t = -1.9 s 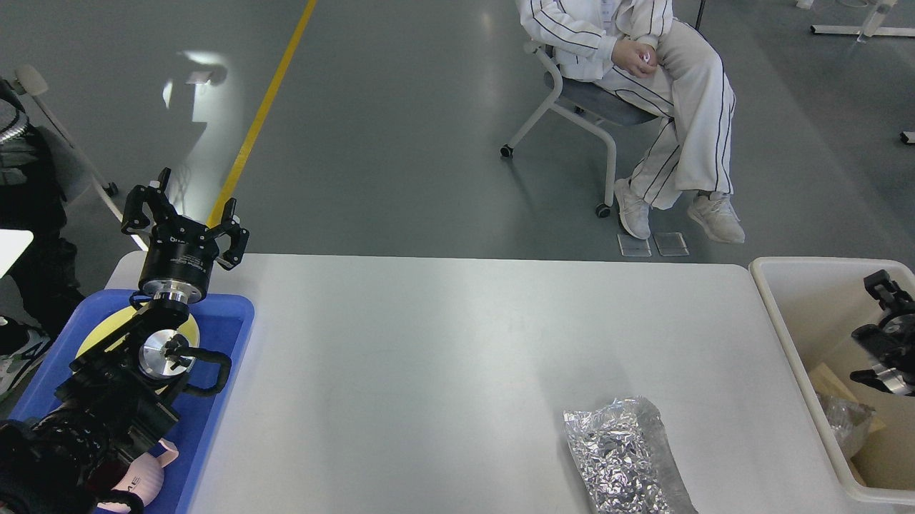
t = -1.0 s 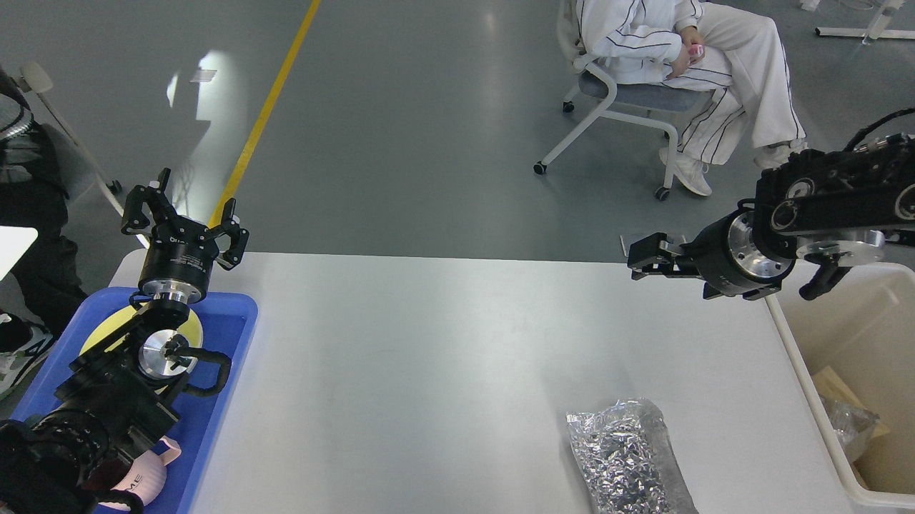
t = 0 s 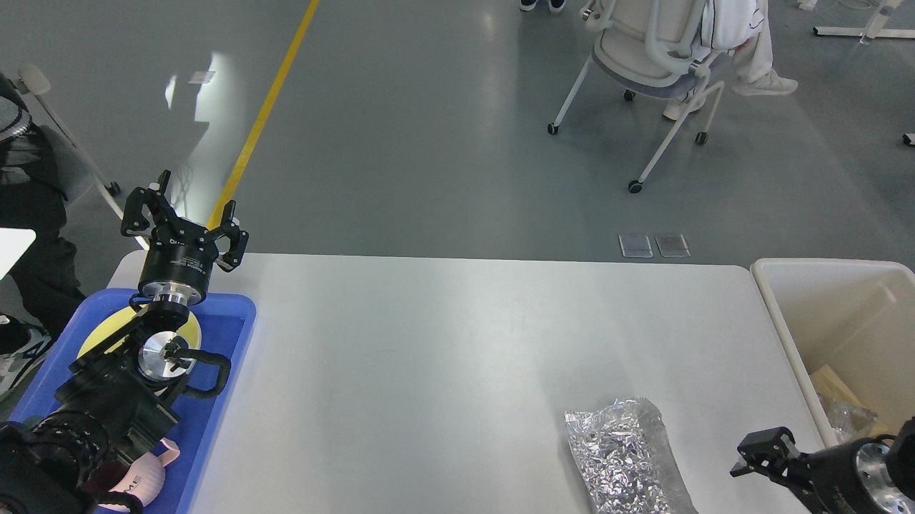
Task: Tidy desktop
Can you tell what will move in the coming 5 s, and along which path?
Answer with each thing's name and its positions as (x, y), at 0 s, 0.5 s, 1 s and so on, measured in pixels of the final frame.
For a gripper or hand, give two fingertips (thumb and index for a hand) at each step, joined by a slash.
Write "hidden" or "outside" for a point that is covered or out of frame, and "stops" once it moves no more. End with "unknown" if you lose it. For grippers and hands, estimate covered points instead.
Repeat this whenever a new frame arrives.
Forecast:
silver foil bag: (628, 465) (628, 465) (627, 465) (620, 465) (616, 455) (612, 365) (609, 275) (641, 232) (777, 244) (857, 299) (861, 378)
robot's right gripper: (730, 477)/outside outside outside outside outside (680, 498)/(680, 498) (689, 328)/(689, 328) (658, 253)/(658, 253) (824, 239)/(824, 239) outside outside

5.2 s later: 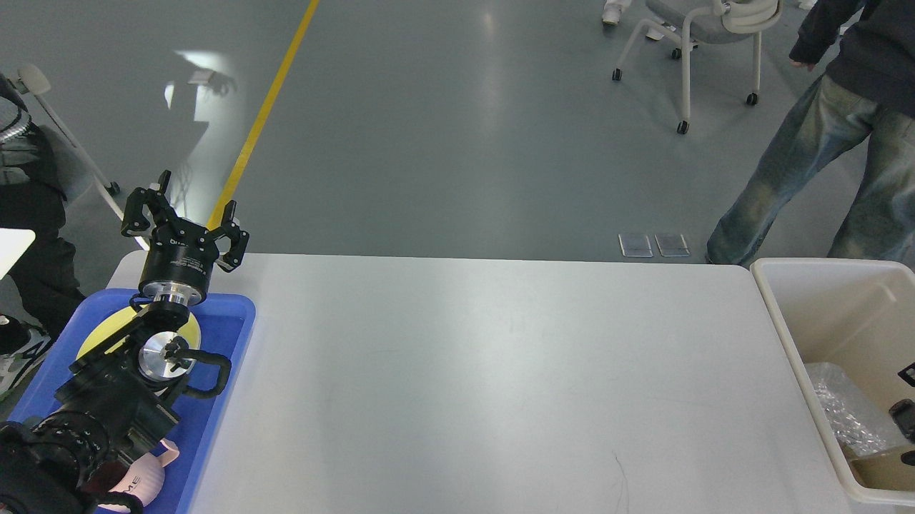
hand on the right: outside outside outside outside outside outside (5, 225)/(11, 237) (38, 229)/(44, 245) (118, 231)/(122, 249) (184, 299)/(191, 318) (201, 296)/(200, 311)
hand on the left: outside outside outside outside outside outside outside outside (76, 226)/(64, 241) (119, 220)/(109, 231) outside
robot's right gripper: outside (827, 192)/(865, 238) (677, 145)/(662, 200) (609, 119)/(569, 166) (609, 157)/(570, 202) (609, 167)/(569, 209) (562, 188)/(518, 224) (550, 235)/(507, 267) (555, 234)/(512, 267) (579, 205)/(539, 243) (576, 205)/(536, 242)

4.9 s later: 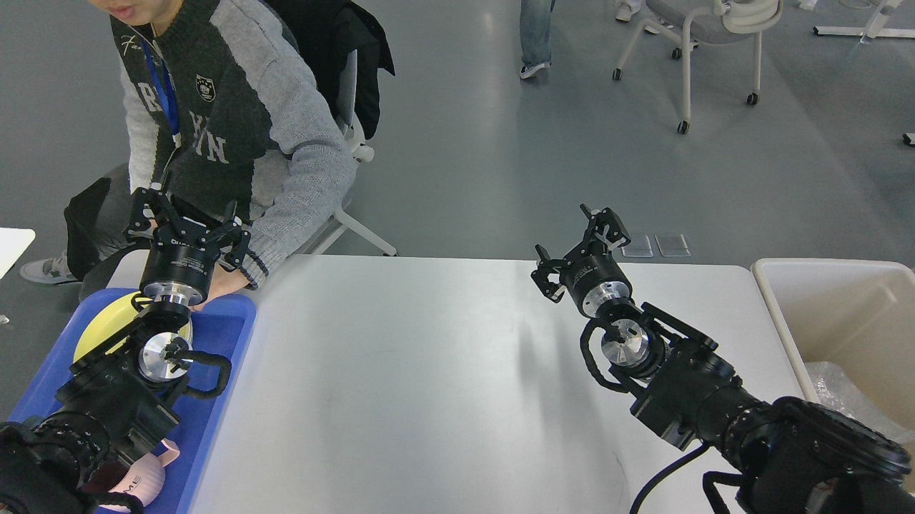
yellow plate: (133, 340) (235, 343) (310, 372) (312, 373) (312, 373) (309, 374) stops
pink mug: (133, 477) (133, 477) (133, 477) (158, 470) (262, 483) stops
hand on the right: (187, 297)/(186, 313) (265, 290)/(262, 303) (197, 346)/(194, 366) (179, 411)/(184, 434) (250, 413)/(252, 436) (254, 324)/(273, 355) (246, 242)/(252, 266) (451, 167)/(453, 181) (665, 261)/(683, 286) (832, 325)/(842, 344) (859, 375)/(871, 393)
hand on the left: outside outside outside outside outside outside outside (385, 223)/(375, 234) (465, 225)/(455, 240) (529, 237)/(520, 252) (550, 244)/(542, 256)

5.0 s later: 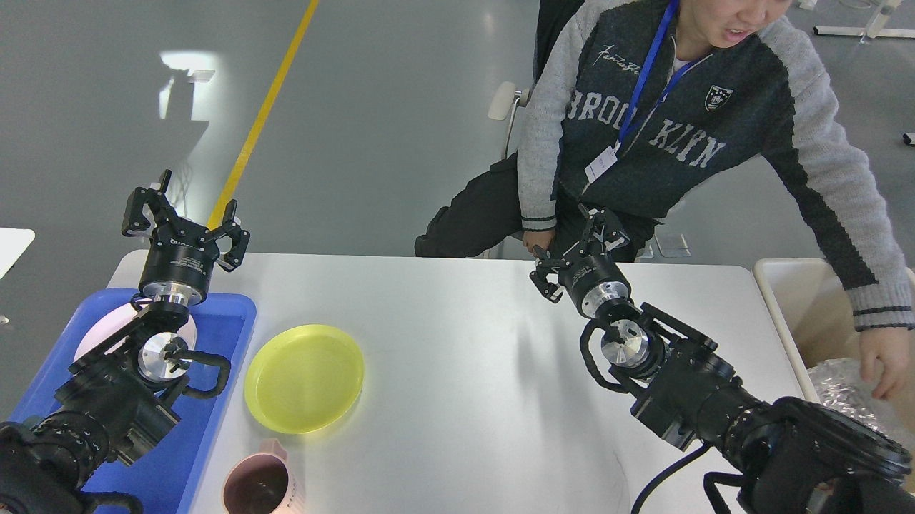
silver foil bag: (855, 404) (771, 363) (721, 357) (721, 357) (701, 354) (640, 378) (635, 380) (625, 380) (552, 383) (544, 385) (539, 387)
crinkled foil sheet: hidden hidden hidden (872, 384) (824, 396) (741, 435) (733, 438) stops
crumpled brown paper: hidden hidden hidden (849, 395) (804, 411) (717, 461) (709, 465) stops
flat brown paper bag: hidden (852, 414) (852, 414) (852, 414) (852, 414) (852, 414) (857, 385) (814, 292) (681, 307) stops
hand on the right: (865, 378)/(878, 395) (804, 342)/(807, 366) (841, 400)/(853, 416) outside (874, 374)/(889, 400) (851, 398)/(866, 415) (874, 372)/(878, 384) (893, 263)/(897, 275) (791, 306)/(782, 331) outside outside
hand on the left: (549, 243)/(540, 256) (563, 253)/(555, 266) (568, 258)/(558, 268) outside outside outside outside outside outside outside outside

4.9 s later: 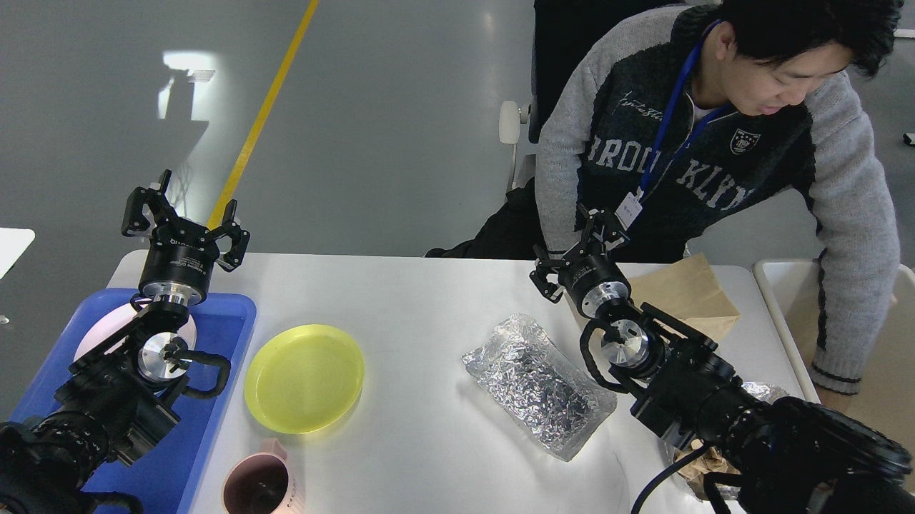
white paper cup: hidden hidden (778, 333) (764, 337) (756, 340) stops
white paper cup: hidden hidden hidden hidden hidden hidden hidden hidden (798, 333) (736, 340) (696, 336)
crushed red can: hidden hidden hidden hidden hidden hidden hidden hidden (816, 301) (740, 312) (743, 307)
hand on the right: outside (802, 368)/(826, 402) (753, 319)/(766, 360) (780, 348)/(792, 374) outside outside (802, 383)/(815, 401) (806, 346)/(821, 366) (821, 299)/(840, 319) (749, 303)/(761, 335) (758, 300)/(766, 343)

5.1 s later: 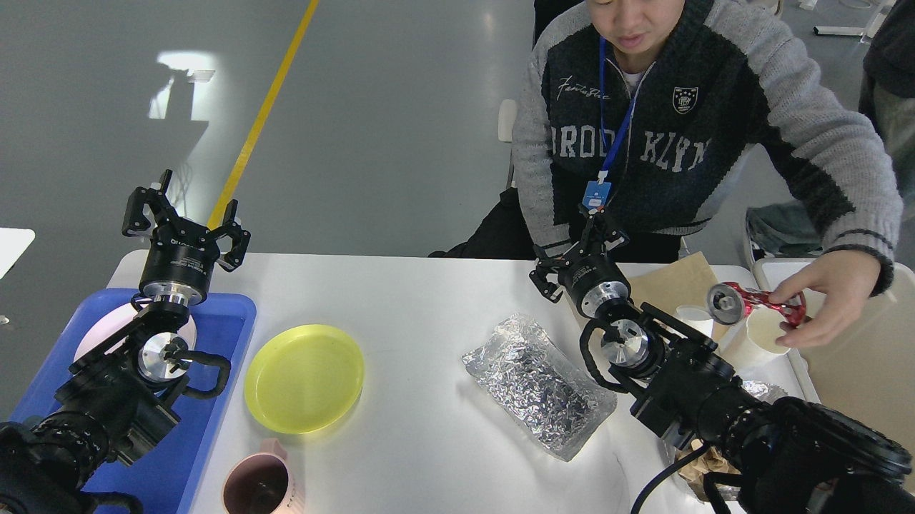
crinkled foil sheet: (733, 438) (724, 441) (687, 450) stops
crumpled brown paper: (709, 465) (699, 464) (658, 457) stops
white paper cup: (692, 333) (692, 333) (693, 335) (697, 339) (841, 337) (827, 375) (768, 377) hidden hidden hidden hidden
hand on the right: (773, 297)/(781, 341) (845, 421)/(865, 438) (810, 415)/(831, 434) (699, 331)/(724, 359) (826, 295)/(845, 321) (792, 335)/(784, 386) (778, 357)/(787, 396) (758, 336)/(764, 367) (683, 216)/(678, 229) (620, 247)/(614, 262) (491, 213)/(478, 239)
hand on the left: outside outside outside outside outside outside outside outside outside (556, 240)/(546, 254) (522, 199)/(510, 213)

